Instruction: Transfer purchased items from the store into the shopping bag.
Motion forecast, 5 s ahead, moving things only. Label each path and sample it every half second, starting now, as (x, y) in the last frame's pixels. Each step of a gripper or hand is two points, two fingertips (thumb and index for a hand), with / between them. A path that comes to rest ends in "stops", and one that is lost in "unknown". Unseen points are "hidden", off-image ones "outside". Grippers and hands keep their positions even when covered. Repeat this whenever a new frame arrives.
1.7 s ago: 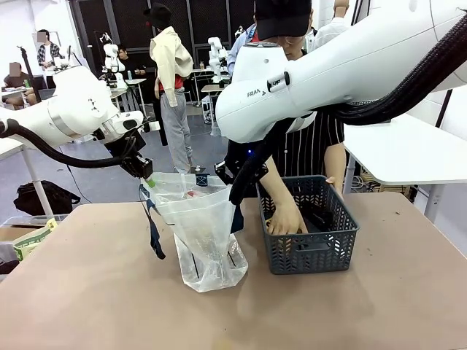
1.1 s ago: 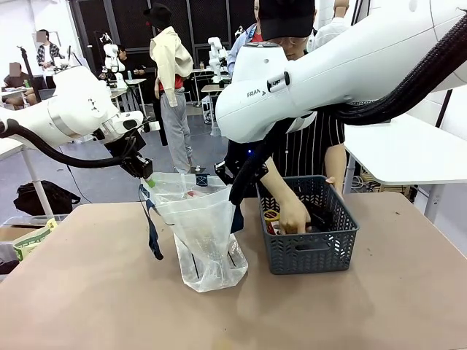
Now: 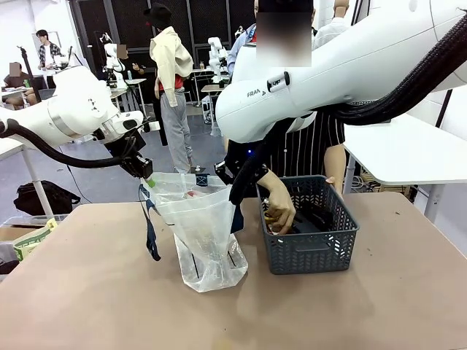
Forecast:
small red and white packet: (277, 227) (277, 200) (257, 184) (206, 188) hidden hidden hidden hidden hidden hidden hidden
black oblong item: (317, 215) (317, 215) (317, 215) (317, 215) (317, 215) (317, 215) (315, 216) (312, 218) (306, 221) (299, 222) (288, 191)
hand on the left: (285, 222)/(281, 234) (280, 194)/(284, 202) (259, 179)/(262, 186) (212, 185)/(202, 193) (209, 168)/(199, 175) (271, 182)/(268, 194) (317, 202)/(323, 215) (320, 207)/(334, 217) (313, 212)/(332, 221) (307, 214)/(323, 226) (294, 182)/(302, 198)

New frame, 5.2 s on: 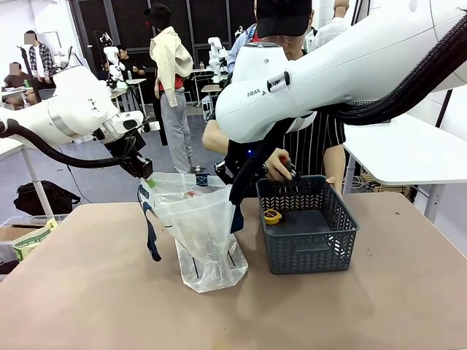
black oblong item: (283, 171) (235, 182) (187, 192) hidden hidden hidden hidden hidden hidden hidden hidden
small white tube: (333, 245) (333, 245) (333, 245) (333, 245) (333, 245) (333, 245) (331, 245) (328, 243) (324, 240) (320, 236) (313, 240)
hand on the left: (287, 160)/(291, 179) (245, 177)/(227, 184) (204, 193)/(164, 190) (210, 170)/(201, 175) (283, 182)/(276, 191) (297, 217)/(287, 228) (323, 226)/(315, 241) (328, 229)/(323, 244) (321, 228)/(317, 241) (314, 227)/(312, 238) (318, 230)/(312, 239)

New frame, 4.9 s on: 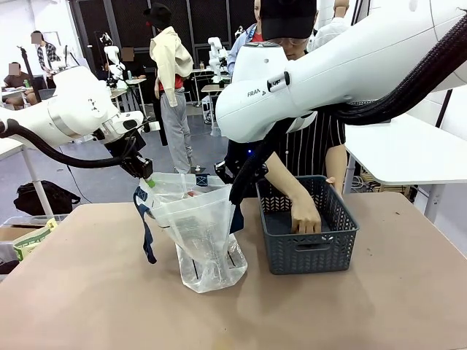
dark gray plastic basket: (306, 225) (306, 225) (306, 225) (306, 225) (306, 225) (305, 218) (302, 207) (305, 190) (328, 175) (359, 157) (380, 139)
small white tube: (314, 241) (310, 238) (298, 178) hidden hidden hidden hidden hidden hidden hidden hidden
hand on the left: (319, 229)/(313, 239) (317, 232)/(307, 239) (297, 176)/(290, 184) (251, 174)/(241, 180) (205, 172)/(192, 175) (206, 174)/(196, 179) (240, 178)/(235, 188) (264, 172)/(263, 183) (282, 151)/(288, 159) (315, 139)/(329, 146) (345, 132)/(365, 133)
hand on the right: (326, 181)/(341, 200) (326, 181)/(341, 200) (326, 181)/(341, 200) (326, 181)/(341, 199) (326, 181)/(340, 199) (323, 175)/(336, 192) (319, 165)/(329, 180) (318, 152)/(325, 166) (328, 140)/(331, 152) (345, 132)/(347, 143) outside
robot's left gripper: (152, 188)/(152, 188) (152, 188)/(152, 188) (152, 188)/(152, 188) (152, 188)/(152, 188) (152, 188)/(152, 188) (152, 188)/(152, 188) (152, 188)/(152, 188) (154, 188)/(154, 188) (165, 186)/(158, 186) (176, 178)/(169, 181) (180, 177)/(175, 181)
robot's right gripper: (237, 197)/(236, 197) (237, 197)/(236, 197) (237, 197)/(236, 197) (237, 197)/(236, 197) (237, 197)/(236, 197) (237, 197)/(236, 197) (237, 197)/(236, 197) (229, 196)/(228, 196) (227, 196)/(226, 196) (220, 193)/(220, 193) (216, 191)/(216, 192)

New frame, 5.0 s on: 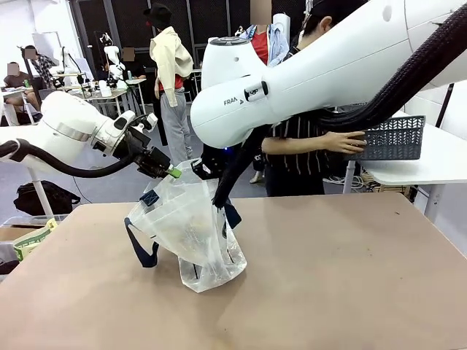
dark gray plastic basket: (380, 139) (395, 135) (417, 140) (417, 141) (417, 141) (417, 141) hidden hidden hidden hidden hidden
hand on the left: (345, 132)/(365, 133) (369, 130)/(389, 131) (393, 130)/(417, 136) (390, 134)/(412, 142) (388, 138)/(406, 147) (386, 141)/(402, 152) outside outside outside outside outside
robot's left gripper: (180, 177)/(175, 181) (181, 171)/(174, 178) (186, 169)/(181, 178) (190, 169)/(186, 178) (192, 170)/(189, 179) (195, 172)/(192, 180) (195, 172)/(192, 181) (194, 173)/(193, 183) (194, 174)/(194, 184) (197, 179)/(193, 185) (196, 186)/(188, 189)
robot's right gripper: (216, 191)/(216, 192) (211, 192)/(210, 192) (204, 195)/(204, 195) (196, 198)/(196, 198) (189, 203)/(189, 203) (184, 206)/(183, 206) (181, 207)/(181, 208) (178, 209)/(178, 209) stops

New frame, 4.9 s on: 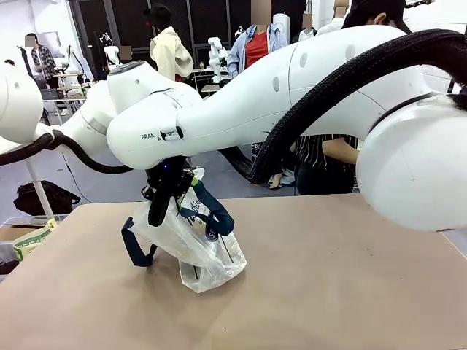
hand on the right: outside outside outside outside outside (366, 122)/(366, 130) (366, 138)/(369, 143) (366, 138)/(369, 143) (366, 138)/(369, 143) outside outside
robot's left gripper: (197, 185)/(189, 188) (195, 190)/(184, 191) (192, 192)/(187, 193) (190, 192)/(190, 193) (191, 192)/(190, 192) (192, 192)/(191, 192) (194, 192)/(194, 192) (190, 193)/(190, 193) (192, 193)/(192, 193) (193, 192)/(192, 192) (194, 188)/(193, 188)
robot's right gripper: (177, 210)/(177, 210) (177, 210)/(177, 210) (178, 209)/(177, 210) (178, 209)/(178, 209) (180, 205)/(179, 205) (193, 192)/(179, 196) (221, 178)/(190, 186) (259, 158)/(223, 162) (311, 163)/(276, 160) (372, 186)/(336, 179) (360, 182)/(325, 176)

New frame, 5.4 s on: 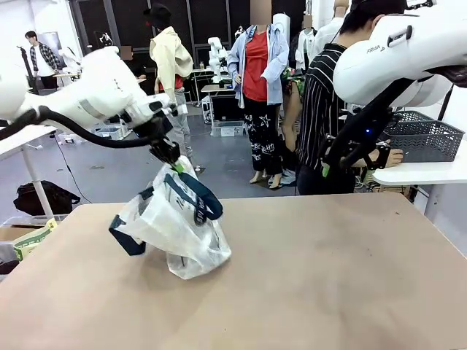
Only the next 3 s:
translucent shopping bag with blue handles: (176, 220) (114, 213) (75, 221) (57, 226) stops
robot's left gripper: (180, 171)/(179, 171) (134, 157)/(134, 157) (87, 166)/(87, 166) (88, 169)/(78, 170) (112, 148)/(92, 150) (154, 146)/(132, 145) (195, 171)/(177, 168)

